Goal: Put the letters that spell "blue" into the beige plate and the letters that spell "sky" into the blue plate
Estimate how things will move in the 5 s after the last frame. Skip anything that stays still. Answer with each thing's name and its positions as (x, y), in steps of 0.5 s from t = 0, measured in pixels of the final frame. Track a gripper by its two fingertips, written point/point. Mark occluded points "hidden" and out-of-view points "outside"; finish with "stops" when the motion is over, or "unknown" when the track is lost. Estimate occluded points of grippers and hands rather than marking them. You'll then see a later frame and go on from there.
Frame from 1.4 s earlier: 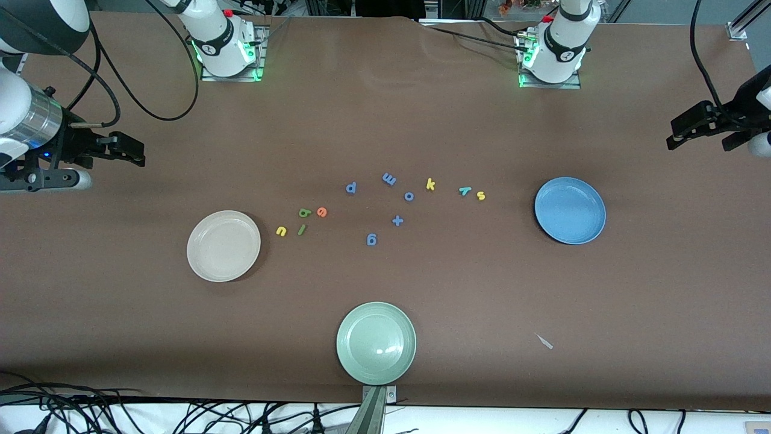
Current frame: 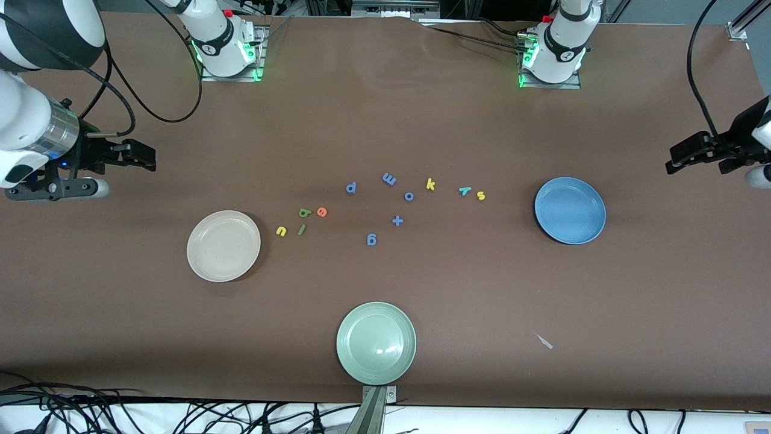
robot's left gripper: (667, 170)/(716, 170) (645, 180)/(692, 181) (647, 179)/(695, 178) (578, 196)/(620, 191) (509, 200)/(542, 190) (488, 210)/(514, 198) (484, 216)/(508, 204) (469, 204)/(493, 194) stops
robot's right gripper: (107, 170)/(153, 167) (118, 170)/(164, 166) (122, 170)/(168, 164) (122, 166)/(168, 161) (159, 179)/(202, 173) (215, 205)/(253, 204) (253, 220)/(286, 223) (262, 220)/(292, 226) (263, 223)/(292, 229) (266, 224)/(293, 230) (275, 227)/(286, 230)

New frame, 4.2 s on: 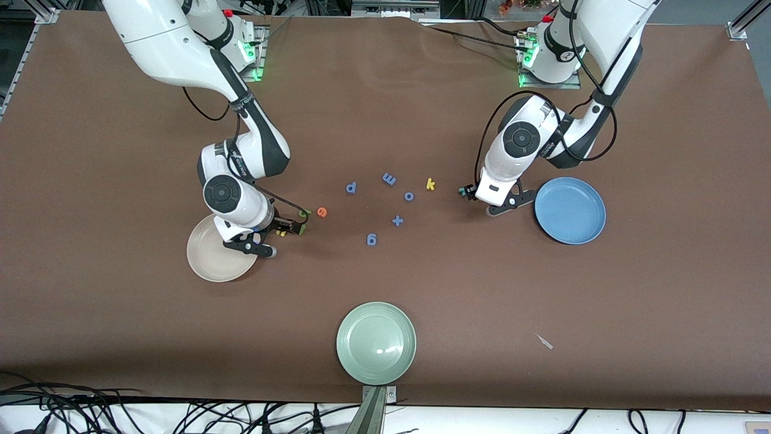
yellow letter u: (281, 230) (281, 230) (279, 231) (277, 233) (261, 237) (226, 242) (246, 242) hidden (246, 242) (246, 242) hidden
robot's left gripper: (473, 197)/(492, 190) (475, 198)/(492, 191) (472, 200)/(490, 194) (477, 199)/(483, 197) (504, 205)/(510, 203) (556, 213)/(563, 210) (556, 214)/(575, 208) (512, 208)/(540, 196) (465, 193)/(491, 181) (460, 194)/(478, 178) (459, 198)/(470, 181)
robot's right gripper: (264, 224)/(293, 231) (269, 225)/(291, 230) (276, 228)/(284, 229) (275, 229)/(283, 231) (259, 232)/(268, 233) (220, 237)/(229, 238) (252, 231)/(273, 235) (281, 226)/(301, 231) (291, 226)/(310, 232) (295, 228)/(305, 231) (290, 232)/(293, 233)

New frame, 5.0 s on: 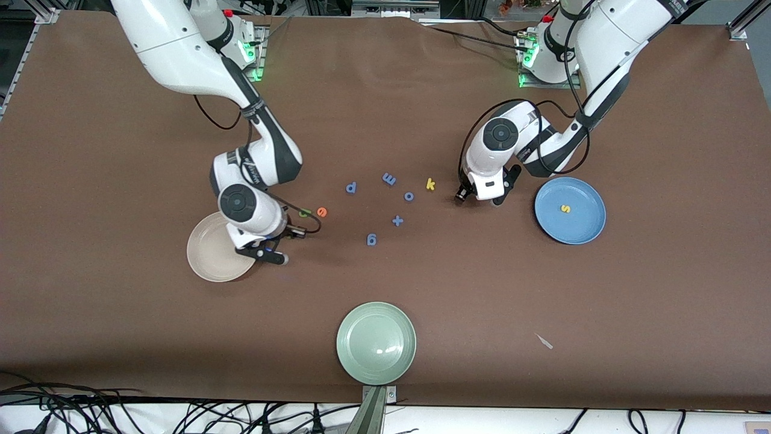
green letter b: (305, 212) (305, 212) (305, 212) (305, 212) hidden (305, 212) (305, 212) (301, 217) (279, 225) (243, 231) hidden
robot's left gripper: (459, 198)/(470, 181) (460, 199)/(465, 188) (464, 200)/(468, 194) (509, 211)/(512, 204) (549, 212)/(553, 206) (545, 213)/(558, 198) (492, 199)/(508, 185) (443, 182)/(460, 174) (432, 184)/(450, 181) (429, 181)/(448, 184) (429, 183)/(447, 187)
robot's right gripper: (287, 233)/(290, 234) (228, 239)/(231, 239) (225, 235)/(247, 238) (277, 219)/(297, 226) (289, 210)/(307, 218) (298, 205)/(314, 212) (296, 206)/(313, 212) (301, 210)/(304, 211) (279, 217)/(282, 218) (239, 224)/(245, 225) (245, 220)/(263, 224)

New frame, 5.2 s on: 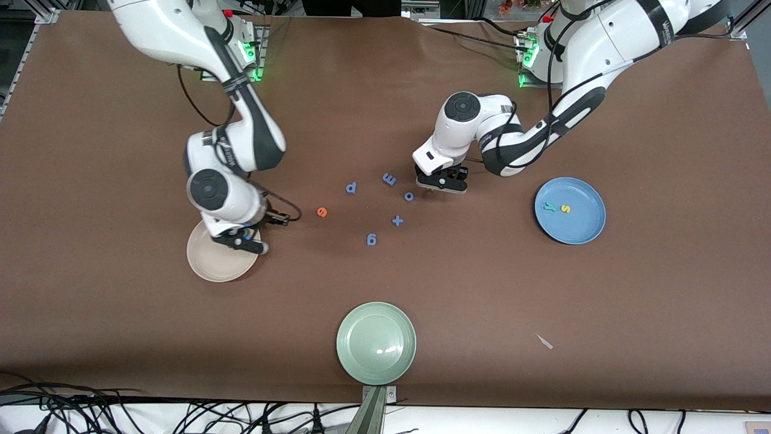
orange letter e: (322, 212) (322, 212) hidden hidden hidden hidden hidden hidden (237, 225) stops
robot's left gripper: (427, 182)/(445, 185) (425, 181)/(443, 185) (428, 184)/(441, 187) (434, 190)/(441, 191) (484, 205)/(492, 204) (557, 210)/(565, 208) (565, 198)/(573, 197) (558, 193)/(570, 192) (558, 203)/(584, 198) (610, 230)/(642, 213) (650, 220)/(689, 203)
robot's right gripper: (264, 216)/(283, 222) (307, 212)/(324, 219) (316, 210)/(332, 217) (318, 213)/(326, 217) (249, 223)/(259, 224) (215, 224)/(230, 225) (210, 227)/(236, 228) (203, 224)/(241, 226) (145, 197)/(188, 198) (128, 189)/(173, 186) (106, 163)/(152, 159)

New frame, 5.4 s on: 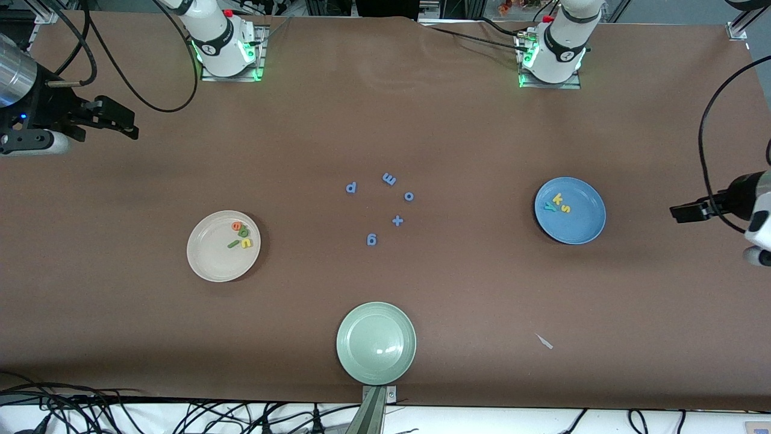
robot's left gripper: (675, 211)/(720, 195) (706, 206)/(755, 194) (706, 206)/(755, 194) (706, 206)/(754, 195) (704, 207)/(752, 196) (700, 209)/(746, 199) (700, 209)/(746, 199) (685, 216)/(727, 210) (673, 187)/(720, 184) (660, 184)/(706, 182) (663, 170)/(710, 169)
robot's right gripper: (88, 138)/(136, 136) (95, 147)/(142, 146) stops

